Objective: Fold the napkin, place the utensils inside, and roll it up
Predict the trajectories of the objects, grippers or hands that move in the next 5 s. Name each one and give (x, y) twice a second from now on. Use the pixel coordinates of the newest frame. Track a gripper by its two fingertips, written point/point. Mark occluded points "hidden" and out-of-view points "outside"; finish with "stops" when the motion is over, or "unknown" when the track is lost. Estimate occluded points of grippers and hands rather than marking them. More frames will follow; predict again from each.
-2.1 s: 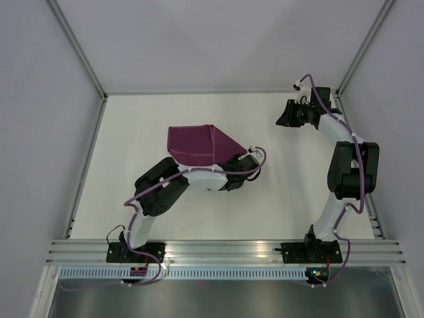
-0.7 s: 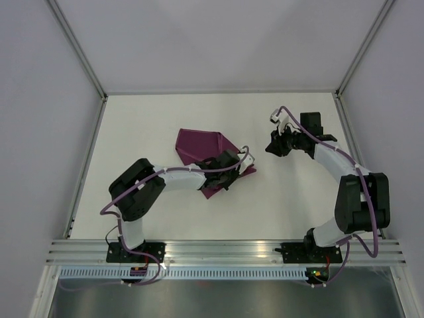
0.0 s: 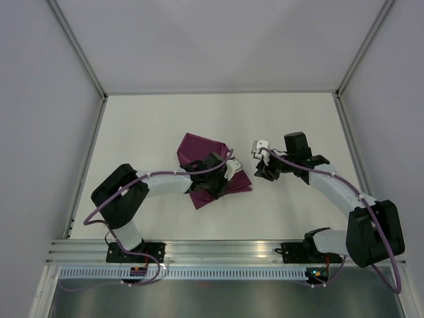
purple cloth napkin: (210, 170) (208, 170) (207, 169) (207, 169) (207, 169) (205, 167) (205, 167) (204, 165) (202, 164) (205, 167) (207, 170)
robot's left gripper: (224, 194)/(224, 194) (218, 191)/(222, 195) (218, 180)/(226, 188) (221, 187)/(228, 198) (218, 185)/(223, 193) (216, 182)/(220, 189) (217, 184)/(222, 193) (217, 182)/(220, 188) (216, 184)/(216, 184) (217, 184)/(217, 184) (223, 192)/(223, 192)
robot's right gripper: (254, 174)/(256, 167) (250, 175)/(251, 167) (254, 151)/(257, 144) (277, 131)/(280, 129) (278, 131)/(281, 130) (279, 131)/(282, 130) (279, 133)/(282, 132) (279, 134)/(282, 132) (279, 136)/(281, 135) (279, 138)/(282, 136) (280, 145)/(283, 142)

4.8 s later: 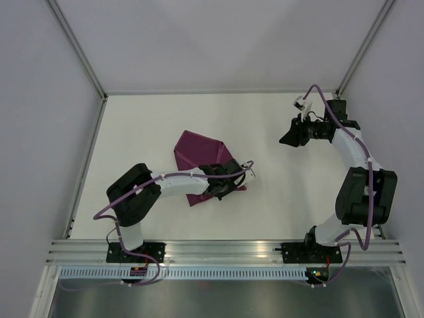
robot's left gripper: (221, 190)/(221, 190) (224, 191)/(224, 191) (222, 193)/(222, 193) (224, 195)/(224, 195) (223, 196)/(223, 196) (223, 196)/(223, 196) (223, 194)/(223, 195) (219, 181)/(224, 185) (193, 152)/(202, 155) (168, 140)/(179, 141) (178, 145)/(190, 149)
robot's right gripper: (280, 140)/(283, 138) (271, 162)/(272, 157) (250, 188)/(250, 178) (235, 201)/(234, 186) (228, 200)/(226, 186) (225, 197)/(224, 188) (225, 193)/(225, 192) (225, 195)/(225, 195) (220, 195)/(220, 195) (217, 187)/(217, 187) (216, 187)/(216, 187)

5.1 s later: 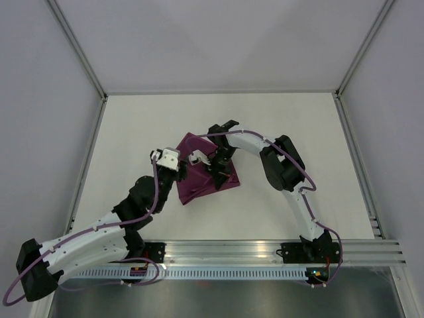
purple cloth napkin: (204, 170) (204, 171) (204, 171) (207, 171) (210, 171) (214, 170) (219, 169) (224, 168) stops
robot's left gripper: (171, 147)/(187, 152) (197, 158)/(211, 171) (213, 183)/(220, 198) (213, 183)/(219, 199) (216, 178)/(221, 192) (220, 183)/(223, 195) (229, 180)/(233, 193) (230, 188)/(234, 200) (232, 187)/(234, 194) (236, 191)/(236, 192) (236, 189)/(236, 190)
robot's right gripper: (216, 189)/(216, 189) (217, 192)/(217, 192) (217, 192)/(217, 192) (221, 191)/(221, 191) (224, 191)/(224, 191) (227, 190)/(227, 190) (232, 190)/(232, 190) (237, 190)/(237, 190) (238, 190)/(238, 190) (240, 190)/(240, 190) (239, 183)/(240, 180)

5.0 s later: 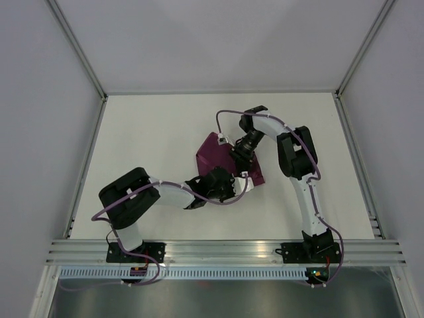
purple cloth napkin: (226, 167) (227, 171) (227, 173) (228, 174) (229, 174) (227, 175) (223, 176) (219, 176) (217, 173) (221, 172) (222, 172)
robot's left gripper: (236, 189)/(236, 190) (235, 193)/(235, 194) (235, 195)/(235, 196) (236, 196)/(236, 196) (235, 198)/(235, 198) (234, 198)/(235, 198) (232, 195)/(233, 195) (216, 174)/(219, 175) (181, 145)/(184, 145) (199, 158)/(206, 163) (226, 183)/(230, 193)
robot's right gripper: (239, 179)/(240, 175) (262, 144)/(266, 140) (258, 178)/(259, 166) (243, 203)/(241, 191) (241, 202)/(239, 191) (238, 200)/(237, 194) (235, 196)/(235, 196) (233, 195)/(233, 195) (232, 190)/(232, 190) stops

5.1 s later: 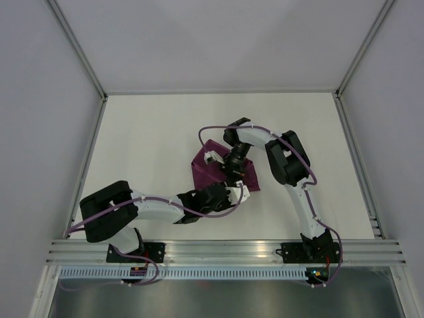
purple cloth napkin: (222, 172) (223, 172) (223, 172) (226, 172) (229, 174) (229, 177) (227, 180) (220, 181) (218, 179) stops
robot's left gripper: (226, 187)/(230, 197) (227, 185)/(231, 194) (234, 190)/(234, 190) (236, 188)/(236, 188) (237, 190)/(237, 190) (236, 196)/(236, 196) (235, 199)/(235, 199) (232, 197)/(232, 198) (223, 183)/(225, 185) (189, 153)/(195, 154) (178, 143)/(186, 145)
robot's right gripper: (232, 191)/(232, 191) (232, 192)/(232, 192) (235, 191)/(235, 188) (249, 152)/(253, 145) (248, 184)/(250, 170) (240, 200)/(239, 184) (237, 204)/(235, 191) (234, 200)/(233, 195) (230, 194)/(229, 190) stops

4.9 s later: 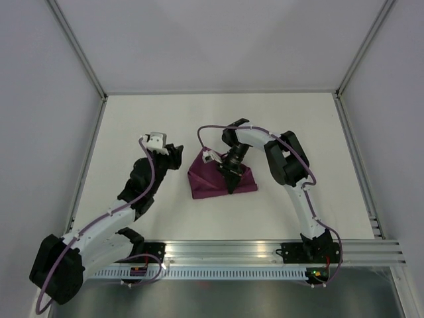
purple cloth napkin: (219, 176) (225, 179) (226, 181) (227, 182) (229, 180) (222, 171) (221, 168) (221, 168) (221, 168) (220, 167) (225, 170)
robot's left gripper: (174, 143)/(182, 145) (219, 172)/(226, 181) (226, 192)/(229, 204) (228, 190)/(230, 202) (232, 196)/(232, 196) (230, 199)/(230, 199) (231, 194)/(232, 196) (234, 183)/(237, 192) (230, 176)/(234, 186) (229, 181)/(229, 181) (236, 182)/(236, 182)
robot's right gripper: (229, 193)/(229, 191) (231, 198)/(231, 197) (231, 197)/(231, 197) (231, 197)/(231, 197) (232, 195)/(233, 195) (241, 163)/(244, 159) (256, 158)/(260, 153) (261, 152)/(265, 147) (264, 155)/(268, 150) (266, 158)/(269, 153) (264, 174)/(267, 161)

